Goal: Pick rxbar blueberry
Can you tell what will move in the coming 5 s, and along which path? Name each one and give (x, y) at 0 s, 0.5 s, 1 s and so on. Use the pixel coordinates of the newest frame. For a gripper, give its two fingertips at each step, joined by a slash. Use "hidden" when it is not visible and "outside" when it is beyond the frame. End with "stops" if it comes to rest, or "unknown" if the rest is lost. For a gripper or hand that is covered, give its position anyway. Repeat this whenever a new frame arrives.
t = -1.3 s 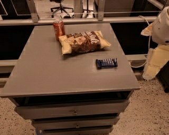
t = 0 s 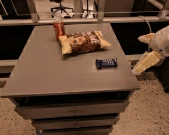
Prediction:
blue RXBAR snack bar: (107, 64) (107, 64) (107, 64) (107, 64) (107, 64) (107, 64) (107, 64) (107, 64) (107, 64) (108, 59) (110, 54)
white robot gripper with yellow fingers: (138, 39)/(134, 73) (132, 40)/(130, 71) (126, 41)/(124, 70) (118, 42)/(118, 69) (114, 43)/(114, 70) (110, 46)/(111, 73) (109, 47)/(110, 75) (105, 54)/(106, 73) (104, 56)/(104, 71) (106, 52)/(105, 65) (108, 47)/(106, 58)

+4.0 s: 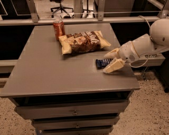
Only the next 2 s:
blue RXBAR snack bar: (107, 64) (108, 59) (110, 54) (107, 48) (97, 40)
white robot gripper with yellow fingers: (104, 56)/(104, 71) (106, 52)/(105, 65) (108, 47)/(106, 58) (105, 41)/(103, 51) (95, 32)/(92, 45)

